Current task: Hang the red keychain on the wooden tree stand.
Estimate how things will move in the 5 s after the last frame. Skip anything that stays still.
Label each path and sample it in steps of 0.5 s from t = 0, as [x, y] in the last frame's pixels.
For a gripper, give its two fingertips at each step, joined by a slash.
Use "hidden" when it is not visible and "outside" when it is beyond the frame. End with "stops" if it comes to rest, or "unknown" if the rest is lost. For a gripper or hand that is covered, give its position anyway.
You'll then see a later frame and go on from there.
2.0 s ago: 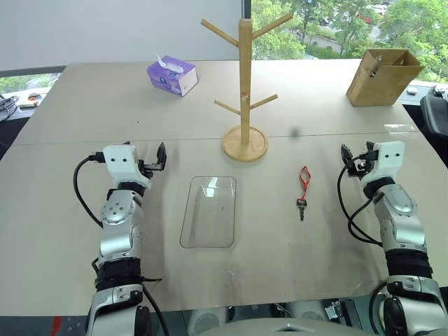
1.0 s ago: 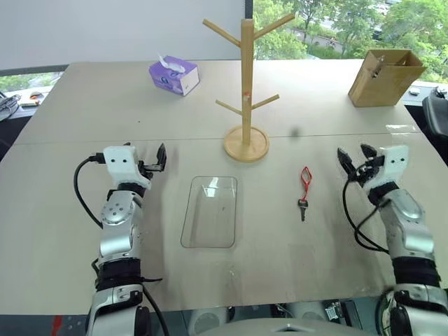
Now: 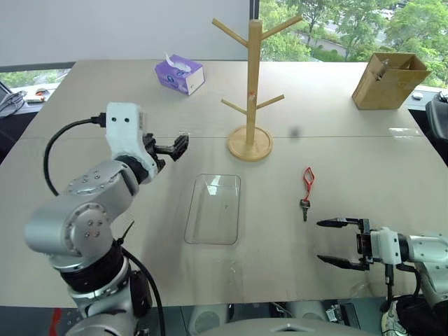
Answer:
clear plastic container: [214, 209] [214, 209] [214, 209] [214, 209] [214, 209] [209, 208] [204, 200] [202, 194] [201, 192] [201, 182] [200, 171]
left gripper: [150, 135]/[187, 135] [162, 145]/[198, 151] [167, 174]/[202, 183] [176, 193]/[206, 201] [184, 200]/[204, 204] [192, 201]/[198, 202] [187, 187]/[192, 188] [184, 177]/[188, 179] [184, 179]/[188, 181] [182, 170]/[187, 172] [181, 161]/[185, 163]
right gripper: [317, 256]/[316, 223] [318, 255]/[317, 221] [315, 254]/[315, 220] [313, 252]/[314, 218] [312, 248]/[314, 215] [311, 246]/[314, 212] [311, 247]/[315, 213] [310, 244]/[314, 211] stops

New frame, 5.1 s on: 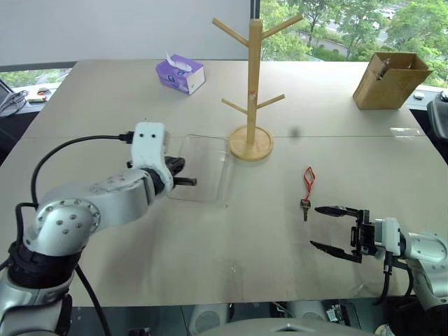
clear plastic container: [200, 169] [145, 140] [137, 136] [138, 136] [136, 136] [134, 137] [135, 136] [135, 136] [132, 137] [129, 138] [129, 138]
red keychain with key: [308, 194] [307, 194] [307, 194] [307, 194] [306, 194] [305, 193] [306, 193] [306, 193] [304, 193] [302, 182] [299, 152]
left gripper: [181, 160]/[185, 162] [118, 135]/[122, 135] [101, 131]/[106, 131] [102, 131]/[108, 131] [114, 121]/[134, 122] [160, 128]/[191, 134] [208, 174]/[231, 202] [222, 208]/[237, 246] [225, 213]/[239, 252] [225, 210]/[239, 246] [223, 200]/[241, 232]
right gripper: [310, 242]/[314, 209] [310, 236]/[316, 204] [310, 232]/[317, 201] [310, 230]/[317, 199] [312, 220]/[321, 191] [315, 190]/[331, 171] [312, 179]/[331, 169] [300, 189]/[320, 180] [293, 188]/[311, 182] [291, 179]/[305, 177] [296, 154]/[303, 151]

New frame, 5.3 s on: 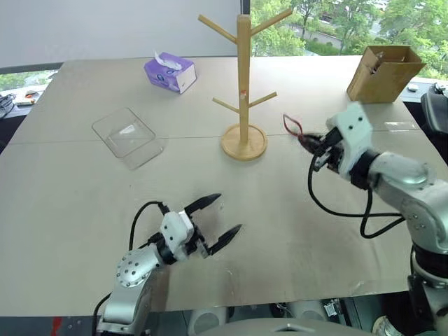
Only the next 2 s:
red keychain with key: [298, 134] [276, 111] [259, 106] [253, 107] [254, 108]
left gripper: [222, 194]/[242, 224] [217, 160]/[245, 184] [214, 137]/[246, 158] [209, 122]/[244, 144] [206, 116]/[242, 137]
right gripper: [299, 139]/[302, 135] [276, 112]/[280, 107] [258, 103]/[261, 98] [253, 102]/[256, 96] [256, 104]/[258, 99]

